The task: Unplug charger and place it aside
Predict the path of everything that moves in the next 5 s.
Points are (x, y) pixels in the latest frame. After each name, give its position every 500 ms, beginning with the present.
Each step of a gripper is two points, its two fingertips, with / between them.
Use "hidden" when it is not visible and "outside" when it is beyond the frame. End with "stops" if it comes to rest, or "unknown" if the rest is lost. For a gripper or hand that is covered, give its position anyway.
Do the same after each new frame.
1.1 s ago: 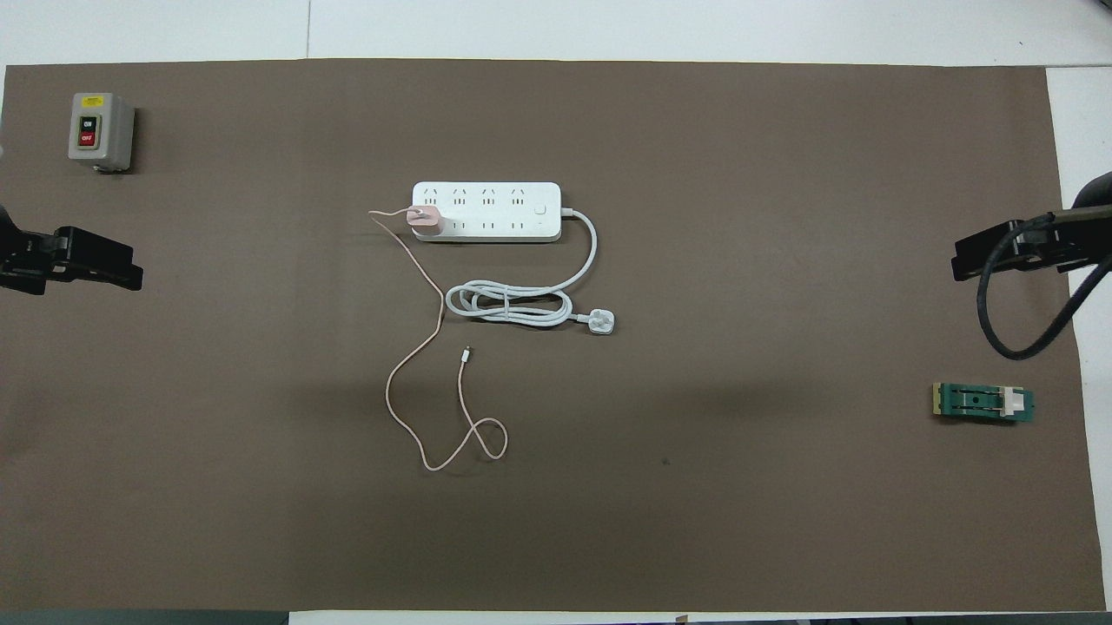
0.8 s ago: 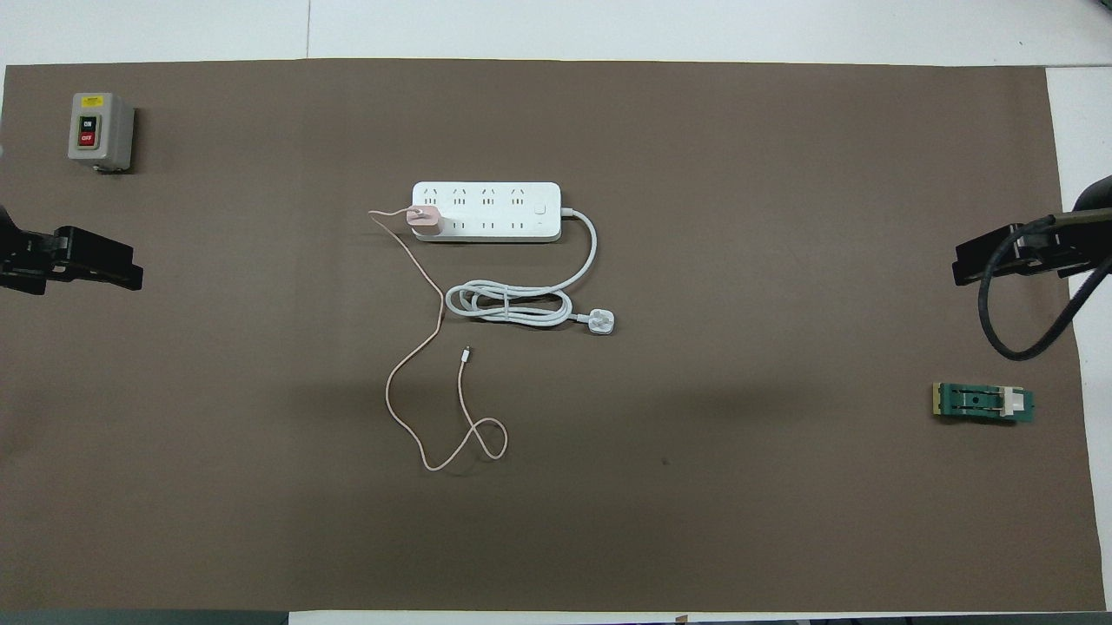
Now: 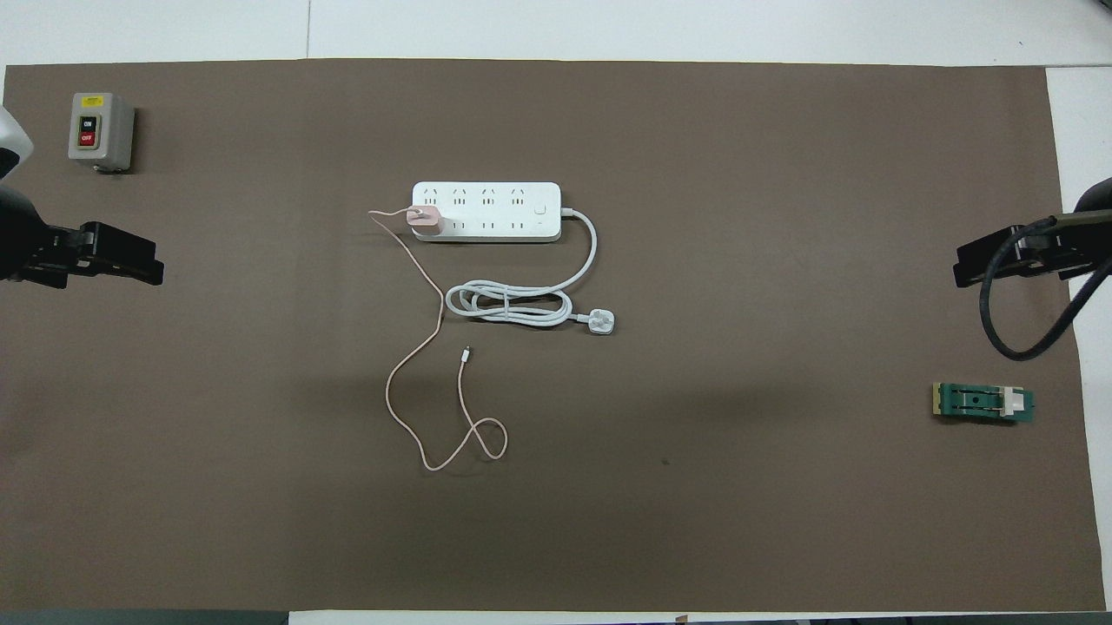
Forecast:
robot's left gripper: (151, 273)/(61, 277) (197, 238)/(116, 280) (325, 183)/(293, 249) (409, 163)/(402, 228) (423, 183)/(418, 245) (421, 188)/(417, 246) (423, 206)/(421, 233) stops
robot's right gripper: (1059, 268)/(962, 275) (1058, 268)/(962, 275) (968, 279)/(875, 276) (780, 310)/(706, 277) (640, 320)/(592, 265) (579, 290)/(554, 230) (553, 256)/(542, 198) (544, 244)/(534, 187) stops

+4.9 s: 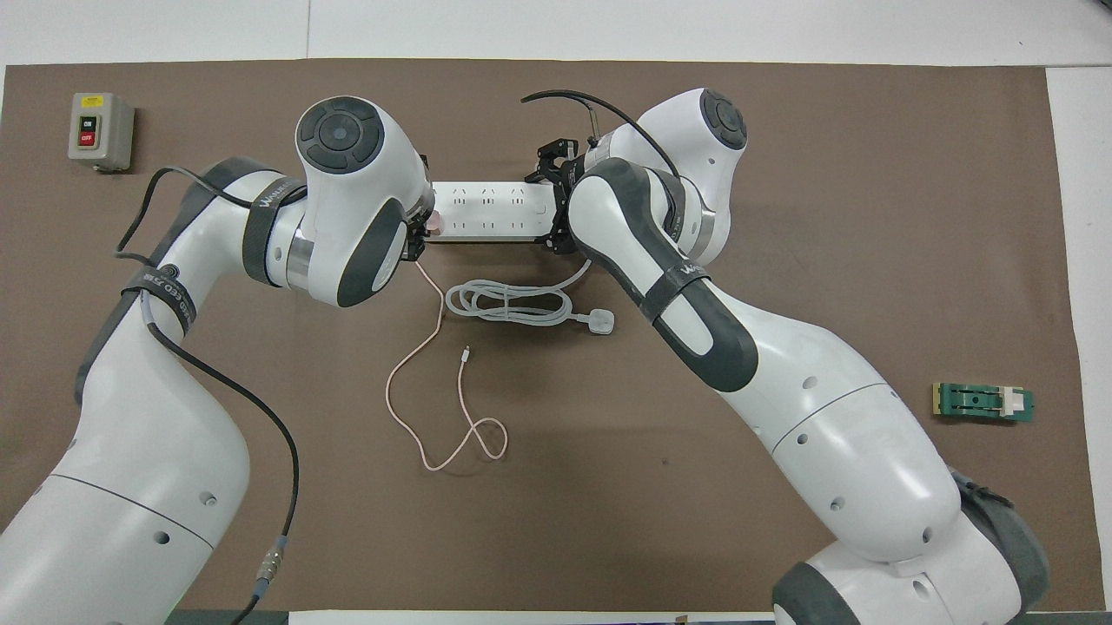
pink charger: (424, 219) (412, 214) (260, 186) (91, 210) (113, 220) (212, 297) stops
robot's left gripper: (423, 210)/(422, 230) (408, 201)/(406, 221) (248, 176)/(240, 199) (99, 204)/(81, 224) (102, 202)/(52, 239) (105, 200)/(24, 236) (132, 228)/(41, 250) (126, 232)/(34, 255) (128, 285)/(33, 305) stops
robot's right gripper: (539, 237)/(530, 183) (539, 237)/(530, 183) (539, 237)/(530, 183) (534, 234)/(523, 176) (589, 215)/(572, 146) (699, 212)/(663, 140) (848, 214)/(784, 160) (1007, 207)/(917, 195) (1093, 240)/(993, 251) (1104, 259)/(1004, 269) (1079, 287)/(983, 292)

